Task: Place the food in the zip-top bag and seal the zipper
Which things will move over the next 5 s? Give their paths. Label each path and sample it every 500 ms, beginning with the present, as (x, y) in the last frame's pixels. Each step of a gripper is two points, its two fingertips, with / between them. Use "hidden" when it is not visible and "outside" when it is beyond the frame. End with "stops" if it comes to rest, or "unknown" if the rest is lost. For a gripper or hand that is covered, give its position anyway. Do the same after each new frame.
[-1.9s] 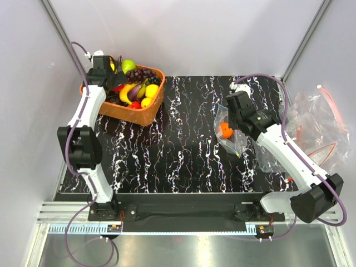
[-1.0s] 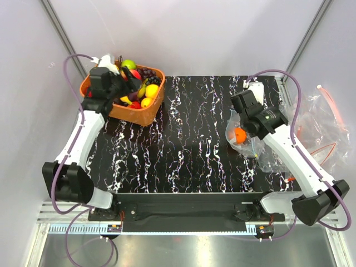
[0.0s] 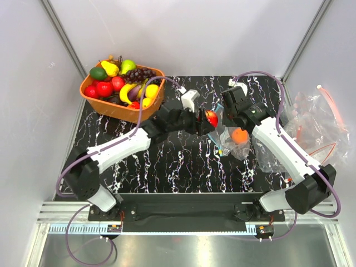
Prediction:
red apple: (210, 118) (224, 131) (231, 139) (233, 137) (233, 137) (234, 138) (234, 138) (233, 138) (231, 136) stops
yellow banana: (126, 93) (126, 93) (126, 93) (126, 93) (125, 91) (124, 89) (140, 90) (171, 95) (196, 111) (201, 118) (207, 122)
robot's left gripper: (202, 124)/(214, 128) (209, 128)/(223, 132) (202, 126)/(218, 131) (131, 81)/(151, 78) (115, 94)/(132, 92) (118, 95)/(124, 94) (122, 97)/(129, 96) (166, 102)/(172, 103) (188, 116)/(194, 118) (186, 120)/(192, 123) (195, 122)/(201, 126)

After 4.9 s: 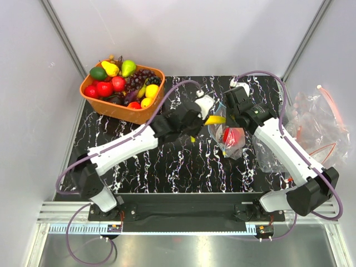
clear zip-top bag with blue zipper: (227, 133) (223, 134) (220, 135) (217, 135) stops
orange fruit: (236, 134) (232, 134) (228, 135) (225, 136) (223, 135) stops
red apple: (231, 136) (227, 137) (223, 138) (219, 139) (218, 140) (219, 140) stops
yellow banana: (206, 122) (210, 120) (211, 123) (210, 127) (211, 129) stops
robot's left gripper: (194, 123)/(200, 127) (196, 116)/(203, 120) (200, 121)/(206, 124) (197, 118)/(211, 124) (191, 115)/(210, 122) (135, 82)/(157, 80) (104, 86)/(124, 81) (112, 98)/(128, 97) (118, 97)/(122, 96) (110, 96)/(127, 94) (114, 103)/(126, 103)
robot's right gripper: (231, 122)/(231, 122) (227, 123)/(227, 123) (220, 123)/(220, 123) (221, 126)/(221, 126) (224, 126)/(224, 126) stops

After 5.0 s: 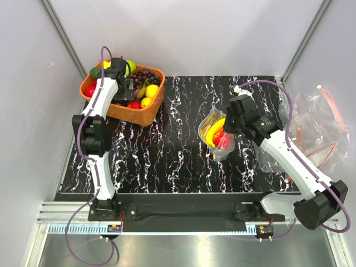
dark purple plum: (114, 100) (117, 95) hidden (209, 107) (213, 112) (214, 123) (210, 139) stops
robot's left gripper: (113, 103)/(128, 102) (117, 96)/(128, 95) (150, 94)/(159, 94) (198, 101)/(206, 104) (209, 106)/(218, 111) (213, 114)/(221, 120) (209, 113)/(224, 122) (178, 96)/(198, 103) (115, 88)/(137, 84) (95, 80)/(114, 78) (95, 91)/(113, 89)

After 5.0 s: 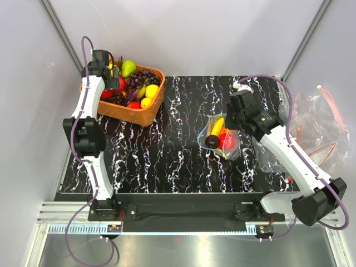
red tomato: (105, 91) (105, 91) (119, 83) (161, 87) (187, 98) (204, 118) (213, 128) (221, 138) (224, 140) stops
robot's left gripper: (95, 91)/(113, 89) (101, 92)/(112, 91) (112, 84)/(122, 83) (159, 90)/(166, 91) (183, 97)/(188, 103) (198, 115)/(202, 124) (205, 122)/(210, 132) (203, 120)/(211, 134) (189, 108)/(202, 122) (186, 113)/(200, 124) (177, 118)/(193, 127)

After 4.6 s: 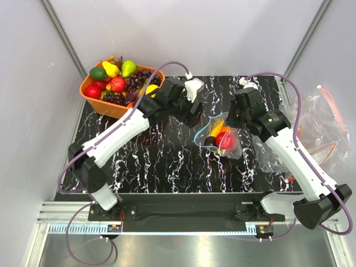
clear zip-top bag with blue zipper: (219, 137) (219, 137) (220, 136) (219, 136) (210, 134) (198, 135) (198, 138) (198, 139) (199, 139) (203, 138) (206, 137)
orange fruit: (225, 133) (225, 133) (225, 132) (224, 133) (214, 136) (195, 136) (197, 135) (197, 136) (198, 137) (201, 136) (205, 136)
red apple: (227, 143) (227, 144) (227, 144) (225, 144) (214, 146) (195, 147) (195, 148) (195, 149) (195, 148) (196, 147) (199, 147)
yellow banana: (215, 133) (215, 133) (215, 132) (214, 133) (207, 132) (193, 130) (193, 131) (192, 132) (193, 131) (197, 129) (203, 129)
dark purple plum: (210, 142) (211, 142) (211, 141) (211, 139) (206, 134) (201, 133) (202, 136) (202, 138) hidden hidden hidden
red tomato: (225, 141) (225, 142) (225, 142) (224, 143) (213, 144) (199, 145) (199, 146) (199, 147) (201, 147) (202, 146) (203, 144)
robot's left gripper: (185, 110)/(199, 121) (176, 123)/(192, 131) (180, 128)/(196, 133) (195, 134)/(204, 137) (200, 114)/(200, 114) (199, 118)/(199, 118) (199, 120)/(200, 120) (204, 122)/(206, 124) (183, 121)/(196, 134) (185, 147)/(196, 164) (189, 147)/(198, 159)
robot's right gripper: (228, 120)/(228, 120) (228, 121)/(228, 121) (227, 122)/(227, 122) (225, 123)/(225, 123) (215, 125)/(215, 125) (203, 122)/(216, 125) (204, 115)/(220, 122) (208, 114)/(213, 118) (216, 117)/(216, 117) (224, 120)/(224, 120) (225, 119)/(225, 119)

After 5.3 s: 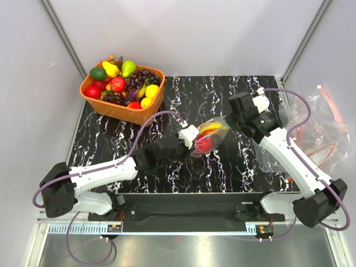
clear zip-top bag with blue zipper: (209, 137) (208, 140) (207, 142) (207, 143) (206, 145) (205, 147) (204, 151) (204, 154) stops
orange fruit: (208, 136) (214, 144) (213, 146) (213, 146) (212, 146) (211, 148) (207, 154) (204, 160) stops
red apple: (201, 147) (195, 146) (195, 150) (194, 150) (193, 151) (191, 152) (187, 155) (183, 158) stops
yellow banana: (209, 130) (215, 137) (211, 137) (211, 137) (211, 139) (210, 143) (209, 148) (208, 154) stops
dark purple plum: (214, 140) (210, 148) (211, 151) (210, 152) (209, 152) (207, 154) (202, 159) (198, 163) stops
red tomato: (205, 144) (198, 141) (199, 146) (199, 147) (197, 148) (195, 149) (192, 150) (189, 151) stops
robot's left gripper: (194, 147)/(195, 147) (188, 134)/(189, 135) (191, 142)/(191, 142) (190, 142)/(190, 143) (189, 141)/(189, 141) (188, 142)/(188, 143) (178, 130)/(188, 143) (180, 129)/(187, 138) (187, 138)/(187, 138) stops
robot's right gripper: (228, 119)/(228, 119) (233, 125)/(246, 129) (210, 132)/(220, 124) (201, 141)/(206, 124) (195, 144)/(196, 127) (189, 137)/(189, 133) (188, 132)/(188, 132) (191, 133)/(191, 133) (191, 137)/(193, 131) (185, 138)/(186, 132) (183, 136)/(183, 132)

